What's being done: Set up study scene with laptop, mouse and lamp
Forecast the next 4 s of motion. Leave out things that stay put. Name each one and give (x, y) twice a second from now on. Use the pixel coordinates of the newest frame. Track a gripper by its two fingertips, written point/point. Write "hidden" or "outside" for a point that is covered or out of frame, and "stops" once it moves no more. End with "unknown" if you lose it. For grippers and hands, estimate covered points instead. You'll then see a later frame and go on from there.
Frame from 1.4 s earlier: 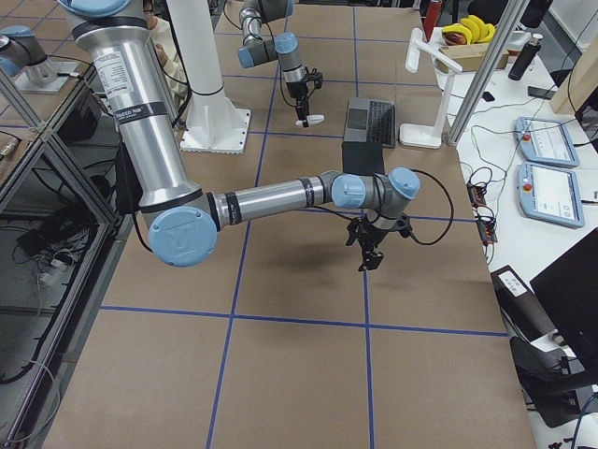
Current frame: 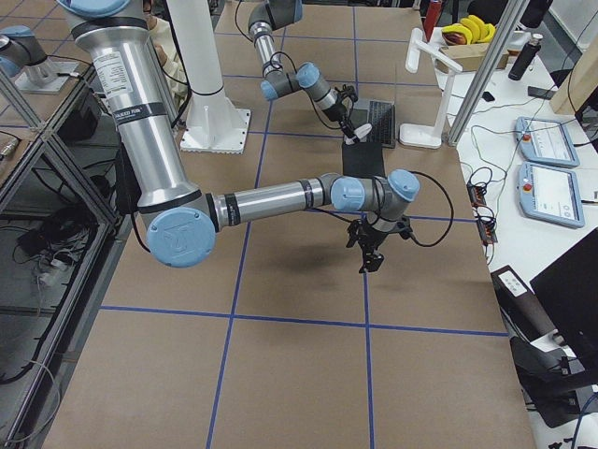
white computer mouse: (358, 134) (362, 136) (364, 143) (365, 150) stops
robot's left gripper: (358, 134)/(360, 141) (361, 137)/(364, 144) (361, 136)/(364, 145) (360, 131)/(362, 142) (347, 106)/(348, 117) (349, 74)/(349, 85) (361, 41)/(360, 52) (373, 15)/(371, 25) outside/(373, 6)
robot's right gripper: (349, 248)/(361, 272) (349, 248)/(361, 271) (350, 247)/(362, 271) (352, 247)/(364, 271) (366, 234)/(373, 258) (378, 225)/(382, 248) (383, 232)/(388, 257) (376, 256)/(384, 284) (367, 274)/(374, 305)

